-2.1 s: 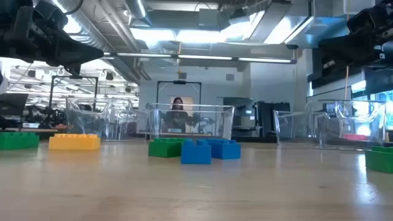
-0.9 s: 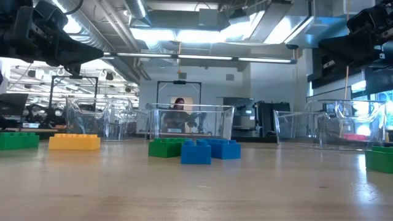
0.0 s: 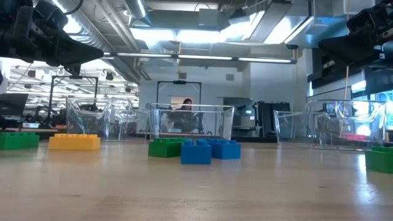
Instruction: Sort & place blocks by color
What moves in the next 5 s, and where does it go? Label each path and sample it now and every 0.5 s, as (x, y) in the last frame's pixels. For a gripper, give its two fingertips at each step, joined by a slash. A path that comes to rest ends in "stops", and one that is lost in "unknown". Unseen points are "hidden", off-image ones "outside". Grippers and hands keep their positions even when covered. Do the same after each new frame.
robot's right gripper: (320, 45)/(318, 46) (320, 45)/(318, 46) (320, 45)/(318, 46) (319, 45)/(317, 46) outside outside outside outside outside/(357, 6) outside outside

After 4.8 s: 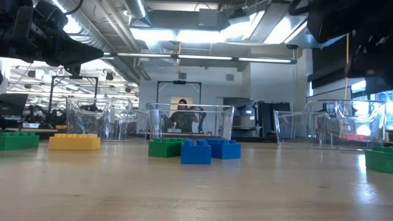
robot's right gripper: outside outside/(392, 120) outside/(363, 117) outside/(376, 117) outside/(384, 119) outside/(390, 118) outside/(367, 126) outside/(391, 152) outside/(389, 152) outside/(382, 151) outside/(378, 150)

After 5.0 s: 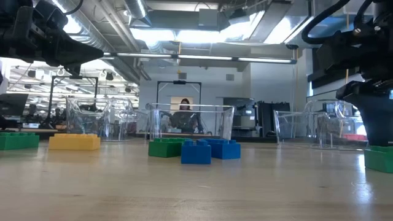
green toy brick: (384, 160) (383, 155) (386, 153) (386, 153) (386, 153) (388, 153) (392, 152) (364, 87) (312, 59) (270, 49) (292, 74)
robot's right gripper: outside/(378, 150) outside/(372, 152) outside/(375, 162) outside/(379, 163) outside/(384, 164) outside/(392, 165) outside (354, 89)/(345, 97) (296, 53)/(292, 64) (250, 44)/(252, 50) (295, 84)/(299, 85)

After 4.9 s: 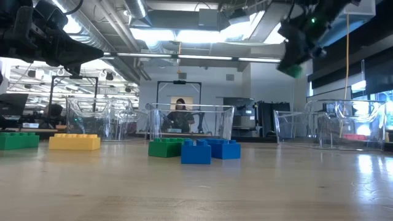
green toy brick: (290, 69) (299, 93) (308, 117) (313, 134) (313, 140) stops
robot's left gripper: (103, 54)/(103, 54) (103, 55)/(103, 55) (103, 55)/(103, 55) (103, 55)/(103, 55) (103, 55)/(103, 55) (103, 54)/(103, 54) (99, 12)/(99, 12) (119, 0)/outside (125, 12)/outside (98, 42)/(106, 24) (55, 78)/(75, 71)
robot's right gripper: (283, 73)/(286, 74) (313, 123)/(316, 123) (304, 134)/(310, 135) (302, 133)/(313, 133) (284, 82)/(295, 93) outside/(267, 17) outside/(255, 22) stops

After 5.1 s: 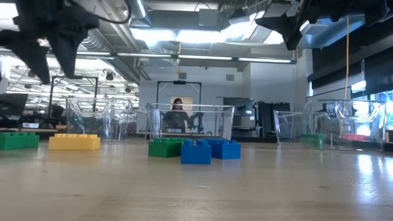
green toy brick: (17, 141) (17, 141) (17, 141) (17, 133) (41, 104) (92, 62) (144, 21) (171, 3) (175, 2) (207, 7) (271, 36)
robot's left gripper: (49, 83)/(71, 79) (6, 126)/(38, 124) outside/(30, 141) outside/(13, 146) (56, 99)/(66, 91) (125, 43)/(128, 27) (156, 15)/outside (179, 8)/outside (178, 8)/outside (177, 12)/outside (154, 15)/outside
robot's right gripper: outside/(255, 21) outside/(255, 22) outside/(255, 22) outside/(255, 22) outside/(254, 17) outside/(233, 4) outside/(193, 13) outside/(173, 8) outside outside/(217, 8) (293, 38)/(288, 45)

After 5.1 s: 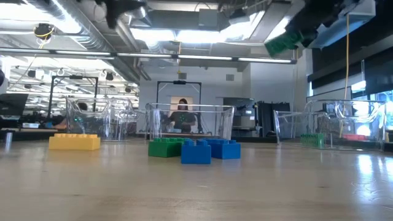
green toy brick: (284, 42) (278, 18) (280, 39) (301, 103) (308, 125) (309, 132) stops
robot's left gripper: (147, 3)/outside (140, 1)/outside (140, 3)/outside (140, 4)/outside (140, 4)/outside (140, 5)/outside (140, 5)/outside (140, 6)/outside (152, 32)/(155, 12) (170, 96)/(188, 83) (168, 140)/(188, 136)
robot's right gripper: (284, 30)/(281, 36) (278, 9)/(275, 17) (280, 33)/(283, 37) (302, 105)/(307, 106) (303, 127)/(309, 127) (293, 114)/(304, 114) (261, 22)/(262, 42) outside/(255, 11) outside/(255, 11) outside/(256, 16) outside/(256, 21)

